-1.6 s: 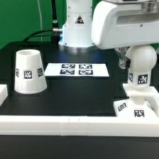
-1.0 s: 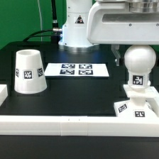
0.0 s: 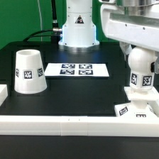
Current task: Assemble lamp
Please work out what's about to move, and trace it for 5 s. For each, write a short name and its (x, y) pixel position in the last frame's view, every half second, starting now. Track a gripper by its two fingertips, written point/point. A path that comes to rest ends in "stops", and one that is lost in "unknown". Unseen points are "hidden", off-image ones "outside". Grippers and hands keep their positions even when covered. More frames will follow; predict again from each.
gripper: (133, 63)/(154, 71) (139, 63)/(152, 72) (134, 61)/(157, 71) (129, 63)/outside (124, 65)/outside (124, 67)/(158, 60) (126, 69)/(154, 59) (141, 72)/(154, 61) (144, 74)/(144, 63) (148, 75)/(136, 64) (147, 75)/(137, 66)

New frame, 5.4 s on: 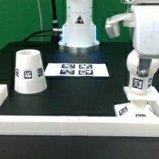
gripper: (142, 75)/(140, 66) (135, 74)/(147, 67) (130, 73)/(151, 67) (126, 71)/(156, 69) (127, 71)/(158, 73) (130, 70)/(156, 75) (135, 69)/(156, 76) (130, 68)/outside (128, 67)/outside (129, 69)/outside (134, 71)/(156, 63)

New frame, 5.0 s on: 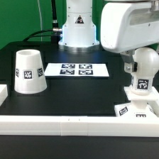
white lamp bulb: (144, 70) (144, 70) (143, 70) (142, 70) (141, 71) (139, 71) (139, 71) (140, 71) (141, 70) stops
white square lamp base: (138, 108) (138, 108) (138, 108) (138, 108) (137, 108) (135, 108) (135, 108) (135, 108) (137, 107) (138, 106) (138, 106)
gripper: (134, 71)/(156, 63) (137, 73)/(149, 63) (144, 74)/(140, 64) (149, 76)/(132, 66) (146, 75)/(132, 67) (140, 75)/(130, 67) (133, 75)/(137, 66) (130, 73)/(142, 67) (126, 72)/(150, 68) (125, 70)/(155, 69) (127, 69)/(158, 71)

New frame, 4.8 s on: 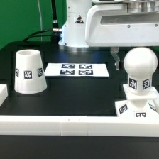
white lamp bulb: (140, 70) (143, 70) (144, 71) (143, 71) stops
gripper: (124, 69)/(155, 69) (132, 69)/outside (140, 67)/outside (145, 67)/outside (142, 60)/outside (141, 44)/outside (136, 46)/outside (96, 39)/(126, 38) (83, 38)/(112, 36) (68, 37)/(96, 35) (38, 37)/(65, 33)

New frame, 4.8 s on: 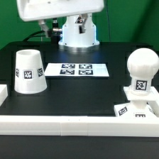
white conical lampshade: (30, 73) (30, 73) (30, 73) (30, 73) (31, 73) (32, 73) (42, 69) (56, 62) (71, 51) (87, 41) (106, 31)
gripper: (51, 36)/(78, 33) (32, 42)/(59, 38) (30, 45)/(58, 42) (30, 56)/(57, 53) (33, 60)/(52, 58) (42, 59)/(43, 59) (48, 57)/(50, 57) (66, 47)/(68, 46) (67, 47)/(69, 47) (104, 19)/(106, 18) (118, 9)/(120, 9)

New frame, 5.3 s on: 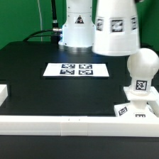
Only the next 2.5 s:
white conical lampshade: (117, 24) (142, 26) (145, 48) (143, 64) (142, 72) (141, 74)
gripper: (133, 3)/(136, 3) (158, 4)/outside outside outside (150, 43)/outside (138, 27)/outside

